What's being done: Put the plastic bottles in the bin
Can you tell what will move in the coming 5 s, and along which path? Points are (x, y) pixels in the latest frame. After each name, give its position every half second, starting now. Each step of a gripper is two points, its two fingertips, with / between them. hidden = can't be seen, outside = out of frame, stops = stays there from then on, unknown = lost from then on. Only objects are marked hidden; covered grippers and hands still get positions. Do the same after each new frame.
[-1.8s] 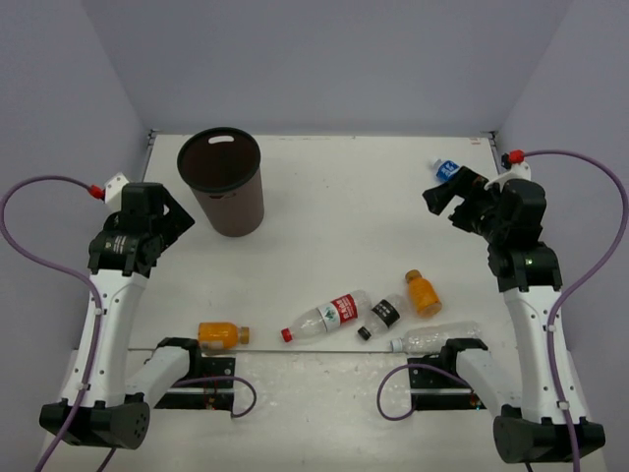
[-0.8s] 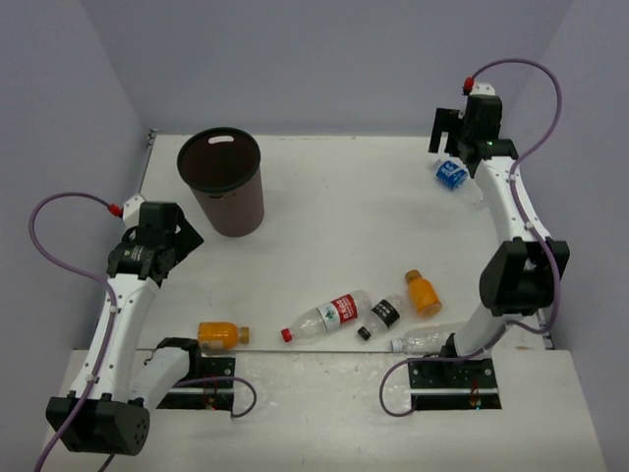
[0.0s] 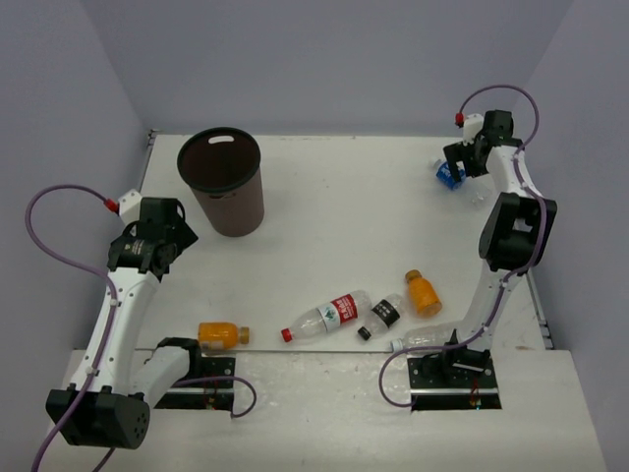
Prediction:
blue-label water bottle: (460, 182) (459, 182) (449, 172) (407, 125) (345, 173) (308, 223) (295, 200) (237, 164) (231, 170) (239, 180) (233, 176)
robot's left gripper: (149, 263)/(181, 239) (142, 260)/(174, 235) (131, 248)/(163, 221) (188, 199)/(220, 190) (264, 198)/(288, 202) (294, 194)/(316, 197) (281, 183)/(297, 184) (186, 117)/(207, 106) (166, 150)/(203, 131) (174, 150)/(213, 134) (207, 187)/(243, 182)
robot's right gripper: (455, 180)/(485, 171) (450, 207)/(478, 196) (459, 206)/(474, 199) (405, 156)/(421, 145) (318, 244)/(327, 231) (311, 256)/(319, 244) (315, 251)/(334, 231) (361, 248)/(392, 246) (400, 262)/(430, 277) (394, 275)/(426, 287) (382, 303)/(414, 313)

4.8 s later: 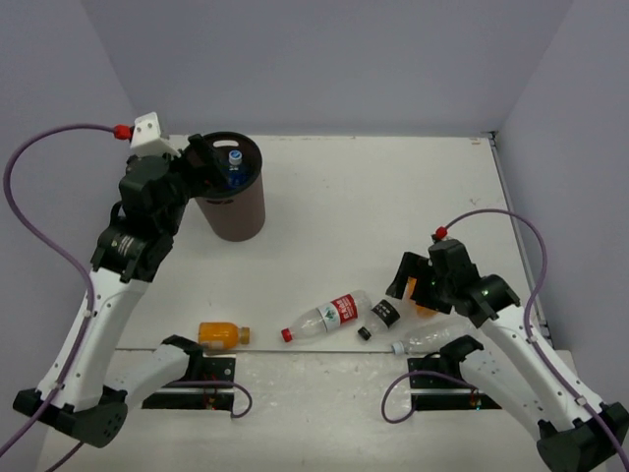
small black-label bottle: (384, 316) (384, 316) (383, 314) (381, 281) (361, 252) (361, 249) (363, 248) (310, 200) (250, 155) hidden (237, 178)
orange juice bottle: (423, 294) hidden hidden (429, 281) stops
robot's left gripper: (183, 166)/(222, 155) (228, 206)/(260, 207) (241, 215)/(270, 218) (294, 244)/(316, 259) (337, 265)/(357, 284) (355, 272)/(365, 281) (356, 273)/(363, 279) (325, 243)/(336, 247) (231, 170)/(244, 166) (212, 179)/(247, 165) (220, 174)/(257, 167)
robot's right gripper: (388, 291)/(420, 301) (376, 306)/(405, 320) (378, 300)/(392, 308) (380, 268)/(394, 276) (357, 236)/(367, 244) (359, 233)/(368, 241) (356, 231)/(376, 247) (386, 221)/(412, 240) (400, 245)/(427, 266) (410, 257)/(436, 280) (416, 263)/(439, 289)

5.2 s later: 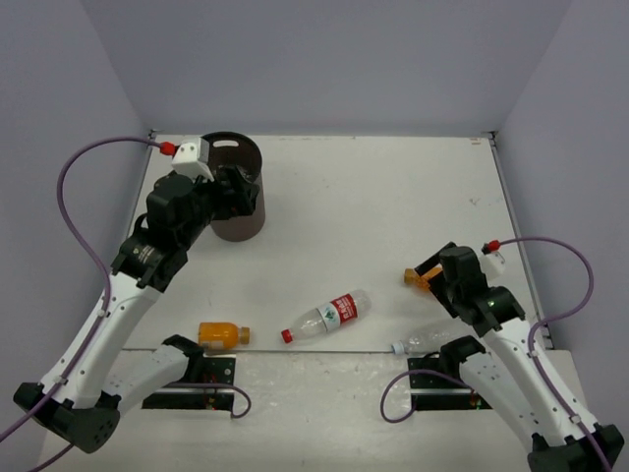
orange juice bottle: (429, 279) (430, 280) (431, 280) (405, 260) (370, 237) (372, 233) (375, 229) (336, 198) (291, 161) hidden hidden
robot's left gripper: (221, 188)/(257, 186) (225, 199)/(260, 200) (226, 200)/(260, 200) (285, 216)/(311, 229) (351, 253)/(368, 271) (368, 253)/(378, 264) (373, 256)/(381, 262) (344, 227)/(357, 232) (232, 168)/(247, 161) (215, 180)/(249, 164) (243, 190)/(274, 191)
robot's right gripper: (420, 267)/(443, 294) (430, 264)/(451, 294) (430, 267)/(442, 283) (407, 240)/(420, 251) (369, 237)/(376, 236) (373, 231)/(378, 233) (375, 228)/(385, 234) (401, 223)/(420, 237) (404, 235)/(429, 253) (401, 239)/(427, 254) (375, 276)/(398, 288)

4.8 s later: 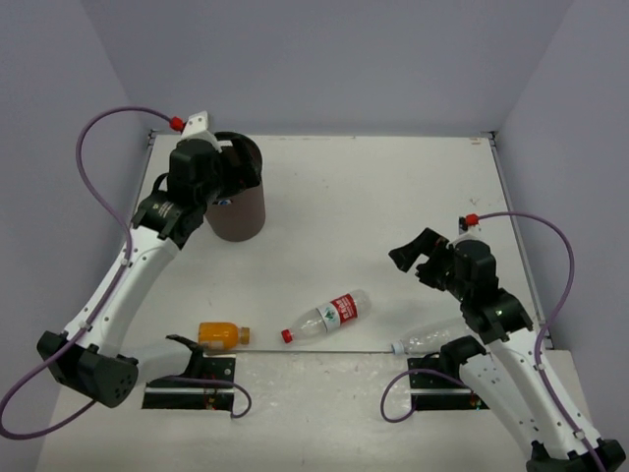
red-label water bottle: (328, 316) (328, 316) (328, 316) (324, 316) (318, 308) (317, 308) (324, 293) (336, 270) (340, 262) (271, 185) (209, 137)
robot's left gripper: (223, 175)/(259, 166) (251, 212)/(279, 216) (247, 218)/(275, 224) (243, 226)/(272, 230) (237, 230)/(266, 233) (231, 233)/(261, 235) (250, 237)/(275, 245) (315, 270)/(334, 288) (335, 275)/(341, 280) (278, 203)/(291, 204) (205, 151)/(219, 146)
robot's right gripper: (391, 252)/(417, 265) (360, 294)/(384, 306) (351, 298)/(375, 315) (341, 297)/(365, 316) (325, 289)/(348, 309) (319, 292)/(336, 306) (327, 267)/(341, 276) (339, 245)/(352, 250) (338, 248)/(356, 256) (381, 253)/(406, 274) (410, 301)/(437, 327)

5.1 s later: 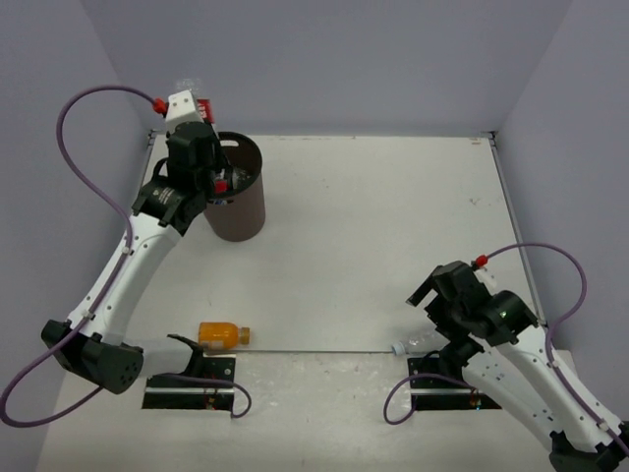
red-label water bottle: (202, 133) (194, 126) (214, 149) (222, 167) (207, 175) stops
clear unlabelled bottle: (437, 335) (437, 335) (435, 332) (435, 331) (434, 330) (431, 322) (427, 310) (377, 260) (353, 247) (360, 244) (350, 246)
robot's left gripper: (202, 150)/(215, 146) (188, 144)/(200, 139) (186, 143)/(223, 133) (182, 141)/(220, 131) (168, 145)/(207, 135) (159, 145)/(199, 132) (154, 144)/(194, 131) (233, 151)/(268, 152) (320, 211)/(349, 221) (321, 210)/(350, 220) (317, 204)/(345, 217)
robot's right gripper: (409, 301)/(437, 327) (397, 312)/(425, 339) (390, 325)/(420, 350) (403, 326)/(434, 349) (409, 321)/(438, 344) (403, 329)/(427, 346) (402, 321)/(420, 331) (357, 276)/(376, 276) (335, 285)/(345, 274) stops

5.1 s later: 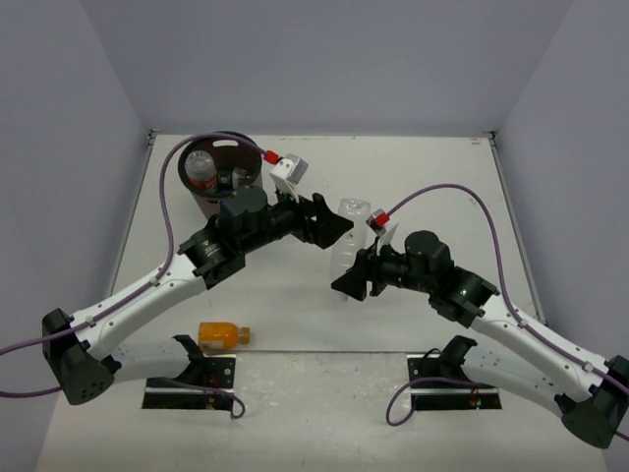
clear unlabelled bottle: (349, 246) (344, 250) (317, 215) (277, 165) hidden hidden hidden (224, 169) stops
robot's left gripper: (325, 208)/(352, 222) (349, 218)/(358, 224) (319, 188)/(331, 192) (212, 107)/(228, 101) (188, 116)/(207, 109) (184, 137)/(222, 126) (186, 134)/(226, 122) (188, 131)/(230, 120) (273, 174)/(311, 180) (229, 288)/(263, 271) (228, 343)/(252, 313)
robot's right gripper: (333, 283)/(345, 273) (331, 289)/(340, 277) (344, 280)/(366, 262) (354, 280)/(380, 266) (358, 282)/(386, 269) (361, 280)/(389, 267) (361, 280)/(389, 268) (362, 279)/(391, 268) (369, 275)/(400, 271) (372, 278)/(403, 275) (371, 285)/(402, 283)

